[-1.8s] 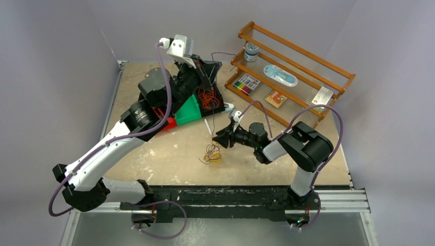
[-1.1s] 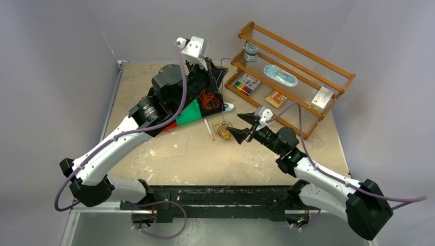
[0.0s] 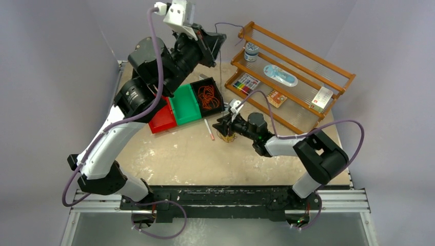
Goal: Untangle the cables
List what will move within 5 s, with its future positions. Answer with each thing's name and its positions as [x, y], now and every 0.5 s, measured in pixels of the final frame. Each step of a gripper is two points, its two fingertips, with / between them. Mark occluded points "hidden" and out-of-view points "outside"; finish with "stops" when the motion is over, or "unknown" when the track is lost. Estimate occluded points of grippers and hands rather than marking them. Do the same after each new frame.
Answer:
yellow cable: [226, 137] [226, 139] [226, 139] [228, 142] [232, 147] [237, 150] [236, 153] [240, 157] [240, 157] [239, 145] [241, 146]
dark purple cable: [222, 87] [216, 81] [207, 76] [195, 76] [183, 76] [172, 78] [164, 94] [195, 93] [193, 91] [184, 105] [209, 109]
dark purple cable: [226, 135] [228, 145] [228, 147] [229, 148] [233, 150] [237, 152] [236, 155] [236, 160] [236, 160] [235, 148] [240, 150]
robot's left gripper: [224, 34]/[225, 34] [211, 12]/[212, 12] outside outside outside outside outside outside outside outside [192, 58]/[193, 58]
robot's right gripper: [212, 125]/[216, 120] [215, 141]/[220, 136] [215, 144]/[221, 139] [216, 144]/[222, 139] [220, 148]/[227, 143] [230, 150]/[234, 149] [232, 141]/[241, 136] [227, 138]/[237, 124] [225, 138]/[232, 130] [230, 126]/[230, 126] [237, 116]/[237, 116]

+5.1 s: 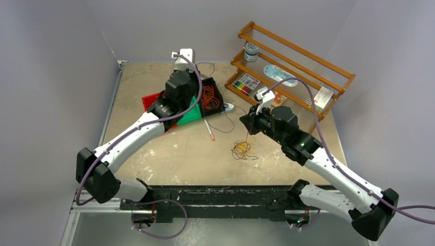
yellow cable: [241, 147] [252, 146] [248, 147] [242, 140] [241, 141] [241, 151] [242, 158] stops
dark purple cable: [220, 109] [229, 126] [229, 133] [230, 129] [230, 125] [230, 123] [230, 123] [231, 125] [231, 127] stops
dark purple cable: [242, 152] [251, 150] [243, 151] [239, 144] [238, 146] [234, 156] [232, 163] stops
robot's left gripper: [198, 71]/[199, 71] [205, 104]/[214, 104] [209, 110]/[219, 112] [228, 126]/[236, 134] [243, 130]/[250, 139] [252, 137]/[255, 140] [235, 136]/[242, 143] [211, 127]/[220, 132] [213, 125]/[222, 132] [206, 119]/[216, 126] [209, 123]/[216, 129]
robot's right gripper: [240, 117]/[240, 117] [250, 122]/[250, 122] [245, 120]/[245, 120] [241, 114]/[241, 114] [237, 113]/[237, 113] [238, 103]/[238, 103] [253, 88]/[253, 88] [252, 88]/[252, 88] [248, 92]/[248, 92] [247, 94]/[247, 94] [251, 95]/[251, 95]

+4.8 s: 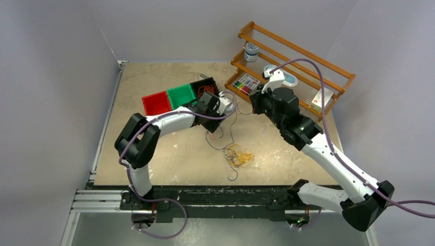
dark purple cable: [228, 127] [228, 127] [228, 127] [214, 106] [201, 84] [187, 62] [184, 64] [178, 74] [177, 85] [183, 90] [186, 101]
robot's left gripper: [209, 122]/[216, 129] [212, 122]/[215, 125] [213, 122]/[213, 122] [201, 98]/[202, 98] [176, 96]/[177, 96] [173, 99]/[174, 99] [169, 97]/[178, 97] [167, 109]/[176, 107] [163, 113]/[171, 110] [154, 109]/[163, 105] [151, 106]/[160, 101]
robot's right gripper: [251, 95]/[251, 95] [249, 96]/[249, 96] [251, 96]/[251, 96] [250, 82]/[250, 82] [221, 45]/[221, 45] [192, 31]/[192, 31] [185, 36]/[185, 36] [174, 44]/[174, 44] [174, 64]/[174, 64] [194, 71]/[194, 71] [206, 86]/[206, 86]

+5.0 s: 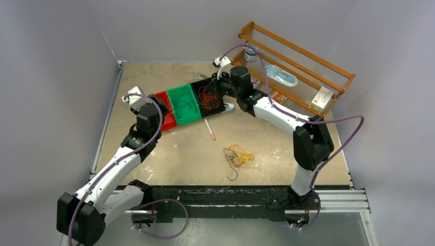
robot's left gripper: [152, 106]/[161, 100] [166, 106]/[176, 102] [177, 112]/[186, 109] [168, 106]/[177, 102] [158, 110]/[167, 106] [156, 111]/[165, 107] [165, 112]/[174, 109] [180, 98]/[189, 94] [182, 98]/[189, 94] [184, 102]/[188, 100] [178, 96]/[189, 89]
robot's right gripper: [206, 87]/[206, 87] [216, 96]/[216, 96] [210, 87]/[210, 87] [196, 85]/[196, 85] [187, 94]/[187, 94] [183, 95]/[187, 92] [196, 98]/[200, 95] [210, 116]/[214, 114] [212, 117]/[215, 115] [212, 117]/[216, 115] [220, 113]/[226, 110]

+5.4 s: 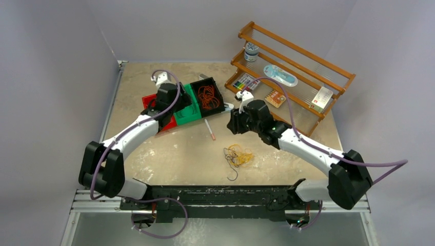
yellow cable: [241, 156] [241, 156] [241, 156] [243, 156] [247, 152] [247, 152] [246, 150] [246, 147] [247, 147] [246, 147] [244, 145]
dark purple cable: [231, 162] [231, 162] [231, 162] [232, 161] [233, 151] [233, 150] [232, 146] [230, 136] [227, 125] [224, 108] [217, 90]
robot's left gripper: [179, 103]/[190, 97] [200, 138]/[211, 139] [202, 137]/[212, 138] [205, 135]/[215, 136] [215, 139]/[224, 142] [223, 147]/[231, 150] [228, 144]/[228, 144] [221, 129]/[222, 130] [216, 110]/[217, 110] [202, 69]/[203, 69] [196, 33]/[197, 33]
robot's right gripper: [227, 125]/[234, 123] [232, 146]/[238, 143] [232, 155]/[238, 153] [234, 154]/[234, 154] [237, 143]/[237, 143] [237, 143]/[237, 143] [239, 141]/[239, 141] [241, 139]/[244, 139] [241, 141]/[243, 142] [239, 140]/[243, 141] [238, 139]/[244, 140]

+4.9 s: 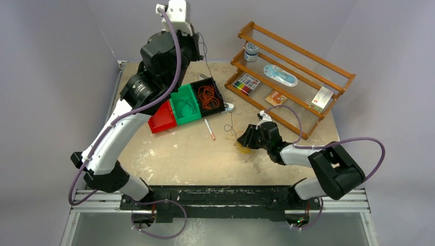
dark purple cable: [217, 91] [214, 81] [212, 70] [179, 43] [203, 50] [212, 63] [206, 68] [203, 71] [201, 77] [187, 81] [178, 89]
robot's left gripper: [196, 33]/[197, 33] [193, 7]/[195, 7] outside outside outside [189, 14]/[191, 14] [188, 20]/[189, 20] [186, 22]/[187, 22] [171, 30]/[172, 29] [152, 65]/[153, 65] [145, 74]/[146, 73]
robot's right gripper: [238, 139]/[244, 140] [241, 142]/[242, 142] [241, 142]/[241, 142] [240, 141]/[242, 141] [240, 126]/[248, 125] [239, 117]/[250, 112] [215, 100]/[223, 87] [210, 88]/[210, 88] [209, 88]/[209, 88] [188, 81]/[188, 81] [170, 79]/[170, 79]

